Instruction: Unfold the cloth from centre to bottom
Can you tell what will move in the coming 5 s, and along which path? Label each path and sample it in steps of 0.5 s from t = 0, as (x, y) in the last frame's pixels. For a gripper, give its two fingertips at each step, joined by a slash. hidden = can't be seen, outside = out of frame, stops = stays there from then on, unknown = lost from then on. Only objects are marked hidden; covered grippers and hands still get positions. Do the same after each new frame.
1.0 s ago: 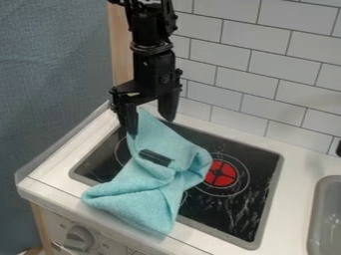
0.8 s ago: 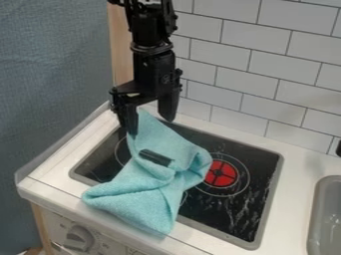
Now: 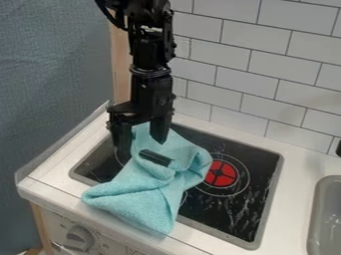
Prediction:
light blue cloth: (152, 174) (152, 174) (152, 174) (151, 175) (151, 175) (153, 174) (155, 173) (159, 170) (163, 167) (166, 166) (167, 166)
black robot gripper: (125, 158)/(160, 143) (126, 160)/(161, 145) (126, 165)/(160, 151) (132, 166)/(152, 160) (144, 161)/(151, 159) (152, 150)/(159, 148) (161, 138)/(168, 136) (173, 131)/(180, 128) (186, 124)/(192, 121) (191, 122)/(199, 119) (192, 125)/(205, 117)

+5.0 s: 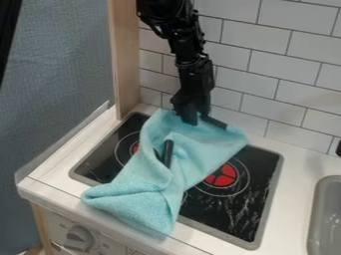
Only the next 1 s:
black robot gripper: (192, 125)/(205, 117) (185, 132)/(206, 115) (174, 113)/(200, 94)

